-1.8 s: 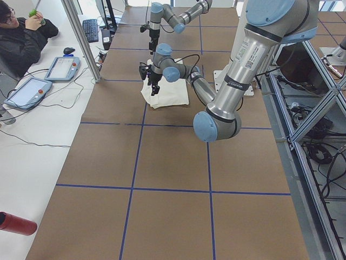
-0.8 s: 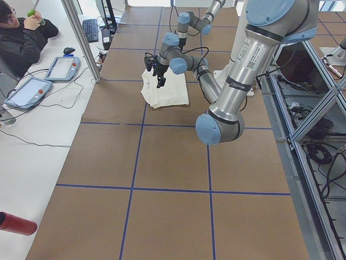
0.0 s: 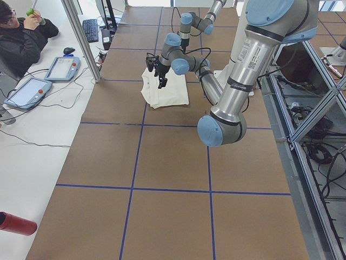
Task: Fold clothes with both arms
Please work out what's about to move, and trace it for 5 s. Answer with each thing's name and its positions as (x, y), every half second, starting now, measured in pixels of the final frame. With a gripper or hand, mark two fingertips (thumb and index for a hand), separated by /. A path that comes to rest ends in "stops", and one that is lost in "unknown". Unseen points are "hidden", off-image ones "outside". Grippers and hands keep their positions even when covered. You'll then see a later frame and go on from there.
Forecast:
cream shirt: (165, 86) (172, 81) (178, 76) (183, 73) (183, 73) (183, 73) (183, 73) (183, 73) (181, 74) (178, 76) (170, 81)
human hand on the left: (32, 15)/(37, 17) (31, 15)/(36, 17) (30, 15)/(35, 17) (29, 15)/(34, 17) (30, 15)/(36, 18) (32, 15)/(37, 18) (34, 18)/(39, 21) (36, 21)/(41, 25) stops
human hand with wristwatch on the right: (32, 13)/(34, 10) (31, 13)/(32, 10) (30, 13)/(30, 10) (30, 14)/(30, 11) (31, 14)/(31, 11) (32, 15)/(32, 12) (32, 16)/(32, 14) (32, 18)/(31, 15) (32, 18)/(31, 15) (32, 18)/(31, 16) (31, 18)/(29, 18)
robot's left gripper: (159, 88)/(156, 77) (161, 87)/(158, 76) (166, 85)/(163, 74) (184, 89)/(180, 78) (192, 95)/(186, 86) (191, 98)/(185, 90) (192, 98)/(187, 91) (193, 96)/(191, 93) (192, 92)/(192, 92) (170, 97)/(170, 97) (139, 97)/(139, 96)
robot's right gripper: (183, 60)/(183, 60) (200, 54)/(200, 54) (212, 54)/(212, 53) (203, 56)/(204, 52) (193, 52)/(194, 49) (191, 51)/(193, 49) stops

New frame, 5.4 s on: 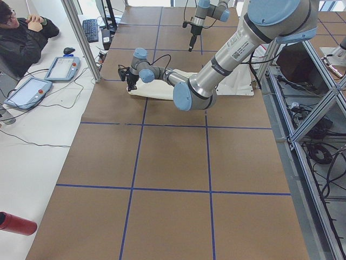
green-handled tool: (34, 21) (33, 21) (32, 22) (32, 23) (32, 24) (32, 25) (33, 26) stops
human hand on the left: (36, 22)/(42, 25) (36, 22)/(41, 25) (35, 22)/(41, 26) (36, 23)/(42, 26) (37, 23)/(42, 27) (38, 26)/(44, 30) (40, 28)/(46, 32) (41, 29)/(47, 34) stops
human hand with wristwatch on the right: (30, 19)/(27, 20) (29, 19)/(26, 21) (28, 19)/(25, 21) (27, 21)/(24, 24) (27, 23)/(24, 27) (27, 26)/(24, 31) (27, 27)/(24, 33) stops
robot's left gripper: (129, 91)/(129, 91) (127, 96)/(127, 96) (126, 96)/(126, 92) (138, 94)/(137, 83) (159, 83)/(159, 71) (163, 83)/(162, 71) (163, 84)/(162, 72) (163, 85)/(162, 72) (164, 85)/(163, 73) stops
robot's right gripper: (190, 52)/(191, 49) (189, 52)/(191, 49) (188, 54)/(190, 51) (184, 62)/(185, 56) (182, 71)/(182, 64) (185, 77)/(183, 69) (187, 77)/(185, 69) (187, 78)/(185, 69) (186, 75)/(184, 66) (185, 73)/(183, 63) (180, 67)/(178, 57)

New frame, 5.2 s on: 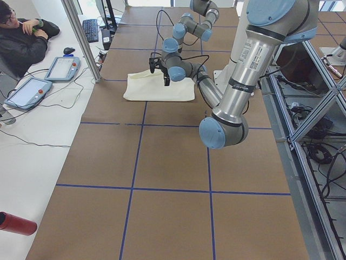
green-handled tool: (34, 29) (34, 28) (34, 28) (35, 26) (38, 23) (41, 19) (41, 17) (41, 15) (40, 16) stops
human hand on the left: (42, 31)/(48, 36) (43, 32)/(48, 36) (43, 32)/(48, 37) (44, 33)/(50, 37) (48, 35)/(54, 39) (52, 38)/(58, 41) stops
human hand with wristwatch on the right: (29, 29)/(26, 34) (30, 29)/(26, 35) (30, 30)/(27, 35) (31, 28)/(27, 33) (31, 24)/(27, 25) (32, 19)/(27, 17) (32, 16)/(27, 14) (32, 14)/(27, 12) (32, 15)/(26, 13) (32, 16)/(26, 15) (31, 17)/(25, 16)
robot's left gripper: (166, 85)/(165, 73) (166, 86)/(164, 74) (165, 86)/(164, 74) (165, 86)/(164, 74) (165, 85)/(164, 73) (165, 85)/(164, 73) (167, 85)/(165, 73) (178, 91)/(174, 80) (190, 98)/(183, 89) (194, 102)/(186, 94) (194, 103)/(188, 97)
robot's right gripper: (177, 65)/(175, 56) (168, 69)/(166, 60) (158, 72)/(156, 62) (154, 74)/(153, 65) (151, 71)/(149, 62) (146, 67)/(145, 57) (151, 64)/(150, 56) (164, 59)/(164, 53) (171, 57)/(172, 51) stops

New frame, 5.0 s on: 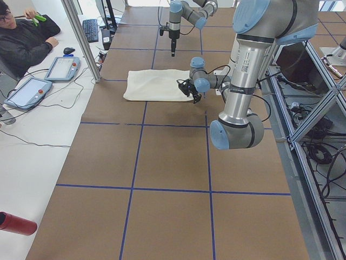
robot's left gripper: (194, 103)/(188, 97) (196, 103)/(190, 97) (194, 101)/(192, 98) (194, 94)/(194, 94) (195, 91)/(195, 91) stops
robot's right gripper: (173, 57)/(174, 51) (173, 57)/(173, 51) (173, 57)/(173, 51) (173, 56)/(174, 51) (180, 61)/(182, 55) (191, 71)/(194, 65) (189, 76)/(193, 70) stops

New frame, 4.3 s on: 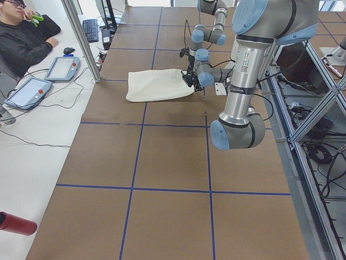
cream shirt: (159, 85) (160, 85) (160, 85) (161, 84) (165, 84) (170, 83) (174, 83) (167, 84) (161, 87) (157, 89) (156, 89)
robot's left gripper: (196, 91)/(195, 91) (196, 90)/(195, 90) (196, 90)/(195, 90) (196, 90)/(196, 89) (197, 86)/(197, 85) (212, 79)/(212, 79) (207, 77)/(207, 77) (181, 77)/(181, 77) (156, 89)/(156, 88) (145, 97)/(144, 94) (142, 96)/(140, 85)
robot's right gripper: (189, 77)/(192, 70) (189, 77)/(192, 71) (189, 75)/(190, 73) (189, 74)/(189, 74) (192, 68)/(192, 68) (201, 64)/(201, 63) (191, 62)/(191, 61) (168, 67)/(168, 67) (151, 74)/(152, 74) (144, 71)/(147, 68) (139, 65)/(144, 61)

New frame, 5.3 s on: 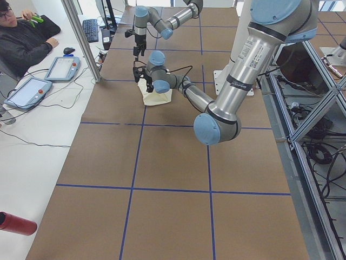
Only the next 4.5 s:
cream shirt: (156, 89) (155, 89) (154, 89) (156, 88) (158, 87) (161, 86) stops
green-handled tool: (36, 20) (33, 16) (29, 13) (26, 11) (23, 9) (22, 10) (21, 10) (21, 9) stops
human hand with wristwatch on the right: (29, 18)/(23, 17) (27, 16)/(22, 14) (25, 14)/(21, 12) (24, 13)/(20, 9) (23, 12)/(18, 8) (23, 12)/(18, 8) stops
robot's left gripper: (149, 91)/(146, 78) (159, 90)/(155, 78) (163, 93)/(160, 80) (170, 90)/(167, 78) (180, 89)/(177, 77) (187, 90)/(185, 78) (188, 94)/(187, 81) (166, 101)/(167, 88) (136, 130)/(141, 117) (116, 187)/(129, 170)
robot's right gripper: (137, 59)/(142, 55) (136, 49)/(141, 44) (136, 47)/(141, 42) (136, 46)/(141, 41) (136, 45)/(141, 40) (136, 45)/(141, 40) (139, 44)/(143, 39) (149, 34)/(151, 29) (159, 21)/(159, 16) (169, 5)/(167, 0)

